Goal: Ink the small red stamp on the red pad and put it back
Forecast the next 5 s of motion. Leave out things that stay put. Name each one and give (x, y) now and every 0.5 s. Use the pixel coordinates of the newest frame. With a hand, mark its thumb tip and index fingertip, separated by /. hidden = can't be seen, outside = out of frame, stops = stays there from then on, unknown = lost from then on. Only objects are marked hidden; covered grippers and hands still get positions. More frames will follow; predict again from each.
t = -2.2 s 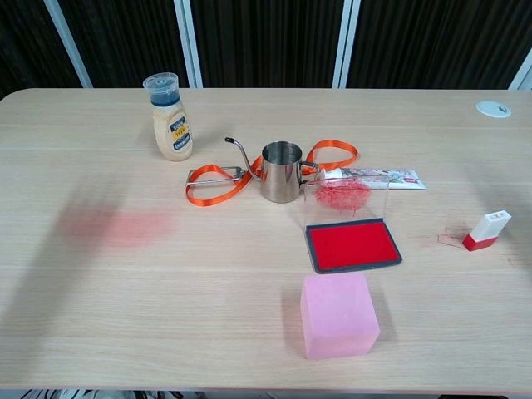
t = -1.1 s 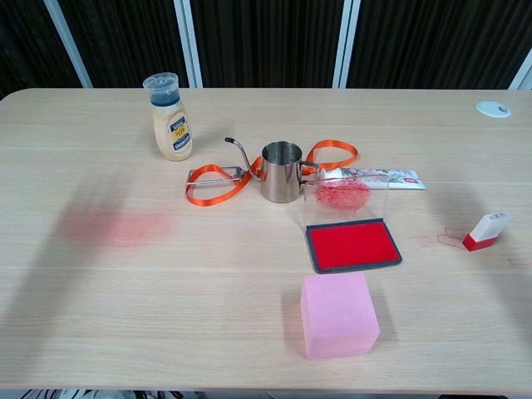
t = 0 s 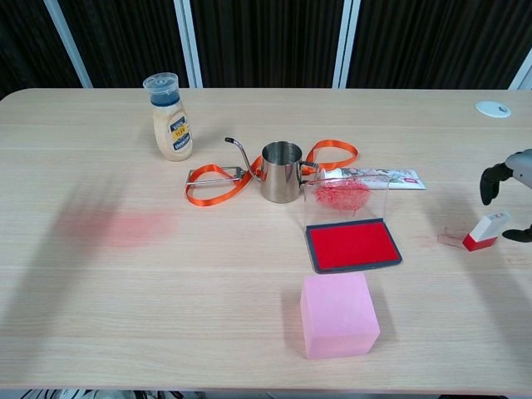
small red and white stamp: (485, 231) (485, 231) (485, 231) (484, 229) (483, 224) (466, 221) (413, 214) (382, 222) (364, 231) (359, 235) (357, 234)
five-fingered robot hand: (503, 234)/(486, 204) (495, 235)/(483, 213) (484, 235)/(476, 219) (483, 232)/(478, 219) (482, 228)/(477, 215) (465, 224)/(460, 210) (411, 217)/(405, 203) (379, 226)/(373, 211) (360, 234)/(355, 219) (354, 238)/(349, 222) (352, 237)/(347, 221)

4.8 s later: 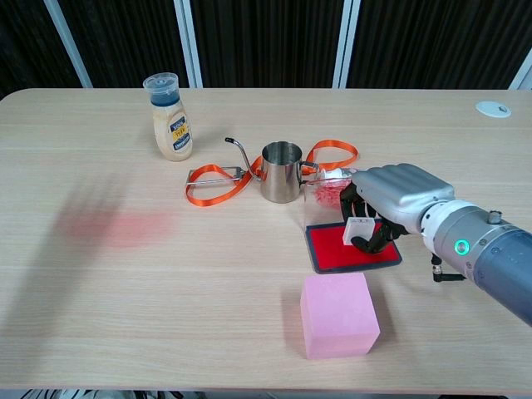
small red and white stamp: (357, 236) (357, 230) (358, 233) (359, 235) (365, 222) (416, 202) (448, 213) (450, 215) (461, 215) (465, 218) (467, 219)
five-fingered robot hand: (352, 240)/(347, 224) (352, 233)/(347, 217) (352, 236)/(348, 221) (353, 239)/(349, 223) (360, 225)/(355, 210) (411, 204)/(407, 189) (443, 214)/(440, 199) (446, 216)/(443, 201) (458, 216)/(454, 202) (462, 219)/(458, 206) (465, 220)/(461, 207)

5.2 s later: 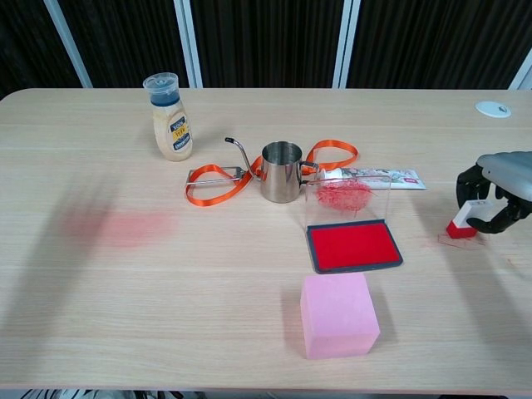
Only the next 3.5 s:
five-fingered robot hand: (467, 220)/(462, 208) (468, 223)/(464, 210) (470, 225)/(466, 211) (471, 226)/(466, 212) (472, 228)/(461, 207) (477, 237)/(454, 192) (498, 238)/(460, 156) (520, 219)/(476, 131)

